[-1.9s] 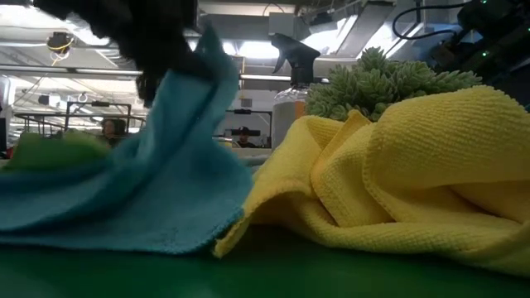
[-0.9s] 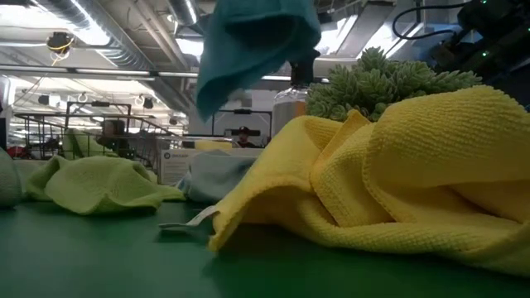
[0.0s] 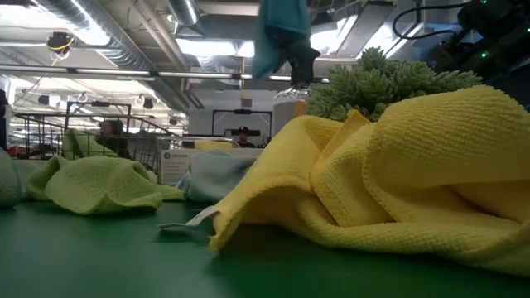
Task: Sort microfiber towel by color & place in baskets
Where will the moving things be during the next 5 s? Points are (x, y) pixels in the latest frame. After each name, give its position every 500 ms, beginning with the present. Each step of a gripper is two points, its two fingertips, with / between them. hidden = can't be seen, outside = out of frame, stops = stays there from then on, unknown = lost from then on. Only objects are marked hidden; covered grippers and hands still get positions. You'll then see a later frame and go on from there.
teal towel: (283, 17) (297, 40) (314, 51) (333, 53) (334, 54) (336, 59) (336, 77) hidden hidden hidden hidden
robot's left gripper: outside outside (310, 18)/(310, 18) outside outside (331, 1)/(331, 1) (333, 7)/(333, 7) (339, 29)/(339, 29) (323, 84)/(323, 84) (334, 90)/(334, 90) (333, 103)/(336, 103)

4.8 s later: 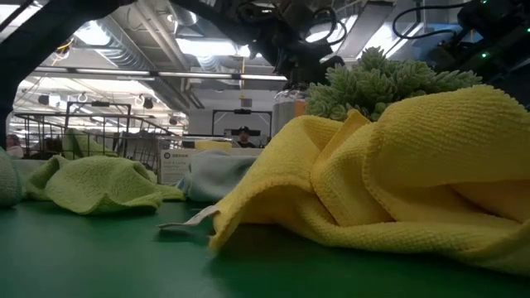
robot's left gripper: (335, 103)/(335, 103) (330, 99)/(337, 98) (322, 92)/(328, 89) (336, 81)/(341, 72) (328, 53)/(332, 48) outside outside (154, 92)/(151, 81) (109, 142)/(107, 134) (116, 175)/(116, 168) (112, 202)/(111, 202)
robot's right gripper: (413, 106)/(421, 114) (413, 106)/(421, 114) (413, 106)/(420, 114) (413, 106)/(420, 114) (408, 77)/(409, 90) (412, 48)/(409, 65) (397, 13)/(389, 34) outside/(386, 7) outside/(387, 14) outside/(388, 20) outside/(388, 20)

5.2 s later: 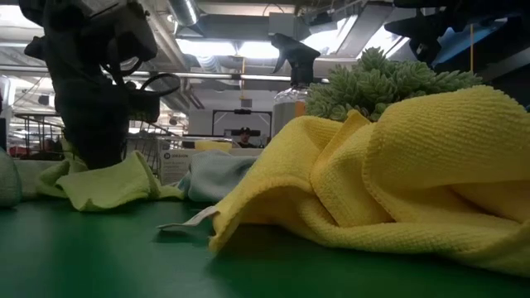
lime green towel: (108, 183) (118, 183) (151, 118) (164, 68) (159, 42) (133, 77) (113, 113) (108, 147) (108, 159) stops
robot's left gripper: (113, 204)/(112, 204) (137, 193)/(137, 193) (169, 130)/(169, 129) (186, 41)/(187, 40) (153, 31)/(153, 31) (115, 59)/(115, 59) (104, 104)/(104, 104) (102, 113)/(111, 111) (108, 98)/(120, 93) (130, 88)/(139, 80) (131, 89)/(140, 81)
robot's right gripper: outside/(388, 21) outside/(388, 21) (401, 12)/(392, 34) (405, 25)/(397, 46) (405, 25)/(397, 46) (405, 25)/(397, 46) (405, 25)/(397, 46) (405, 25)/(397, 46) (410, 20)/(400, 43) outside/(430, 22) outside

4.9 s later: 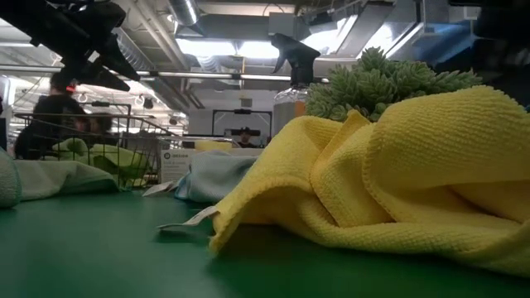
red towel: hidden hidden hidden hidden (523, 103) (494, 78) (444, 35) (399, 12) (363, 16) (315, 45) (272, 93)
robot's right gripper: outside outside outside outside outside outside outside outside outside (329, 5)/(329, 6) (286, 64)/(286, 64)

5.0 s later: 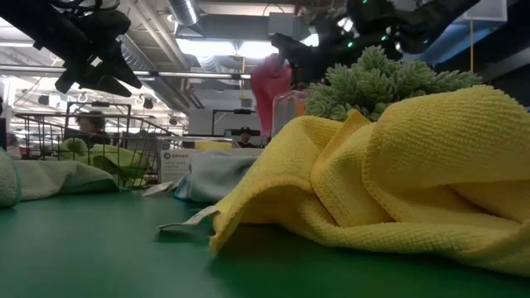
red towel: (272, 93) (265, 128) (263, 131) (261, 133) hidden hidden hidden hidden hidden hidden hidden
robot's left gripper: (132, 95)/(141, 88) (132, 96)/(141, 89) (134, 104)/(143, 98) (135, 109)/(144, 104) (137, 108)/(146, 102) (136, 112)/(142, 104) (80, 99)/(76, 75) outside outside outside outside
robot's right gripper: (286, 64)/(286, 64) (277, 106)/(277, 106) (268, 100)/(268, 101) (273, 114)/(273, 115) (271, 112)/(274, 117) (274, 89)/(279, 100) (290, 60)/(294, 73) (304, 53)/(306, 67) (328, 30)/(328, 46) outside/(333, 9) outside/(355, 10)

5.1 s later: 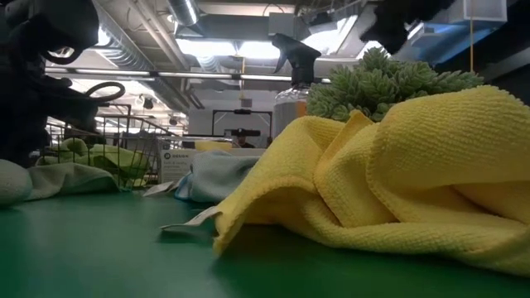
pale green towel: (41, 180) (50, 180) (53, 180) (75, 141) (116, 79) (135, 31) (123, 36) (120, 88) (118, 134) stops
robot's left gripper: outside (25, 206)/(17, 206) (34, 205)/(33, 205) (86, 116)/(86, 116) (148, 12)/(148, 12) outside outside (127, 48)/(127, 48) (125, 113)/(125, 113) (119, 129)/(123, 129) (117, 127)/(127, 127)
robot's right gripper: (378, 1)/(364, 28) (412, 28)/(393, 53) (420, 37)/(401, 61) (421, 46)/(404, 67) stops

